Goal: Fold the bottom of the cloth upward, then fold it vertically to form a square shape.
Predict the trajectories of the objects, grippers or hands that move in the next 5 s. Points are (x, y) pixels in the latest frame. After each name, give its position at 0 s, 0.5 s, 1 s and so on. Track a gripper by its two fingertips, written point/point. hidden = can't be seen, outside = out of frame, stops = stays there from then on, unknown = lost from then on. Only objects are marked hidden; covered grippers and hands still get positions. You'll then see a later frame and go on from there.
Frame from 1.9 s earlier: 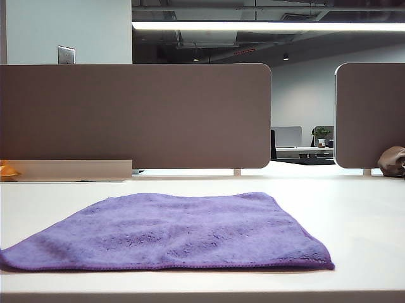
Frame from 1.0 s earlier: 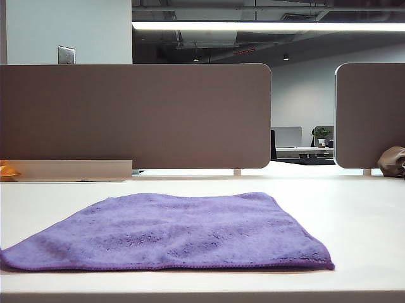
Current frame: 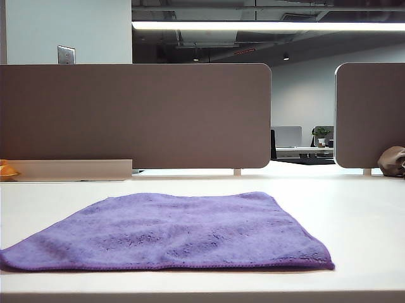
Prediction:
purple cloth: (180, 231) (180, 231) (180, 231) (180, 231) (179, 231) (179, 230) (177, 230) (178, 225) (177, 245) (173, 251) (168, 227)
robot's left gripper: outside (8, 197)/(18, 188) outside/(7, 206) outside/(9, 210) outside/(12, 241) (12, 271)/(36, 252) (21, 267)/(23, 265) outside outside outside outside
robot's right gripper: outside (375, 185)/(400, 206) (327, 232)/(360, 252) (313, 233)/(343, 255) (306, 234)/(336, 259) (291, 238)/(321, 265) (304, 252)/(306, 254) (347, 244)/(349, 247) outside (383, 262)/(386, 266) (311, 174)/(314, 177)

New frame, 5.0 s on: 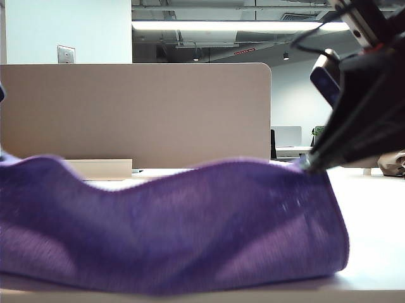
purple cloth: (168, 225) (171, 208) (162, 205) (158, 214) (150, 219) (165, 232) (165, 232) (165, 232) (164, 231) (159, 229) (144, 221)
robot's left gripper: outside (61, 155)/(63, 153) (62, 146)/(64, 144) (67, 165)/(69, 163) (72, 167)/(85, 148) (78, 161)/(90, 141) (88, 166)/(89, 164) (81, 174)/(82, 172) (80, 175)/(81, 173) (78, 176)/(80, 175) (76, 176)/(77, 174)
robot's right gripper: (308, 168)/(311, 171) (281, 127)/(283, 130) (277, 151)/(279, 153) (269, 169)/(271, 171) (273, 150)/(287, 171) (288, 180)/(307, 202) (310, 210)/(337, 235) (305, 222)/(338, 253) (283, 222)/(312, 254) (288, 229)/(290, 231) (238, 166)/(239, 169)

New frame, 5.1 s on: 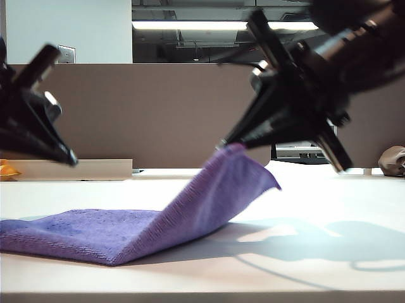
purple cloth: (140, 218) (124, 215) (104, 210) (90, 205) (79, 211) (73, 229) stops
robot's left gripper: (76, 166)/(77, 164) (71, 105)/(72, 103) (59, 47)/(60, 45) (42, 37)/(42, 35) (42, 37)/(42, 35) (44, 33)/(45, 31) (40, 5)/(40, 3) outside outside stops
robot's right gripper: (221, 151)/(222, 154) (150, 141)/(152, 143) (88, 134)/(90, 137) (57, 140)/(59, 143) (31, 129)/(33, 131) (1, 117)/(27, 156) (53, 144)/(55, 146) (127, 17)/(128, 19) outside outside outside

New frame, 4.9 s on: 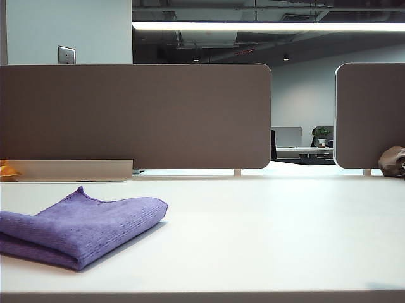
robot's right gripper: outside (348, 2)/(350, 6) (359, 100)/(360, 100) (360, 160)/(361, 159) (359, 160)/(360, 160) (378, 147)/(380, 147) outside outside outside outside outside

